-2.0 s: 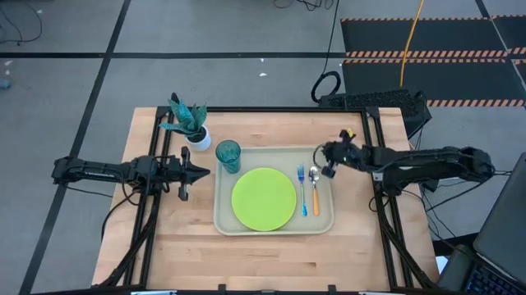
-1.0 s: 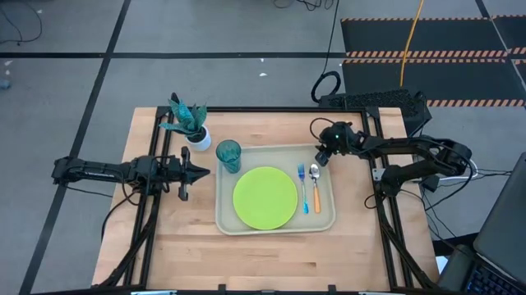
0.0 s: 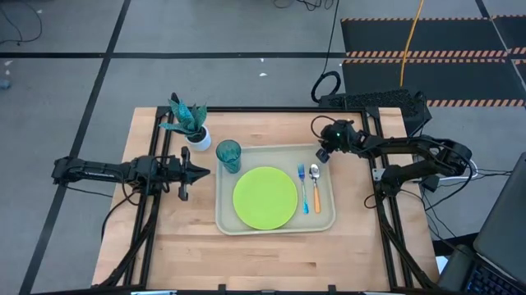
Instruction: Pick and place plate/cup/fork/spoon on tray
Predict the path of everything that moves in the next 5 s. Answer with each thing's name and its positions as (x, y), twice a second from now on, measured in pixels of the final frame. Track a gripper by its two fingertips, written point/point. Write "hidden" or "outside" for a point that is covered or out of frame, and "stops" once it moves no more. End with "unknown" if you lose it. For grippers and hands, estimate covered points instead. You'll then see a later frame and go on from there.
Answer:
robot's right gripper: (318, 139)/(319, 137) (322, 145)/(324, 143) (320, 148)/(322, 145) (322, 152)/(324, 149) (321, 156)/(323, 153) (323, 159)/(324, 156) (323, 160)/(325, 157) (323, 160)/(325, 157) (324, 161)/(326, 159) (323, 163)/(325, 161) (328, 160)/(329, 157)

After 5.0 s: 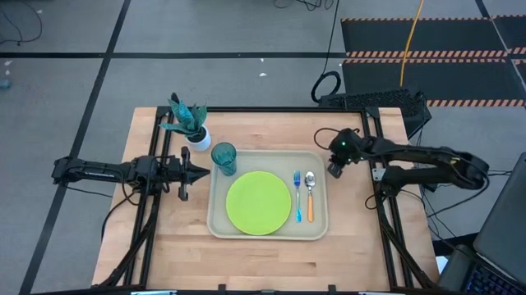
robot's right gripper: (328, 160)/(329, 157) (318, 174)/(318, 171) (328, 178)/(326, 174) (338, 178)/(335, 174) (329, 179)/(328, 177) (329, 179)/(329, 179) (330, 185)/(330, 185) (328, 181)/(328, 181) stops

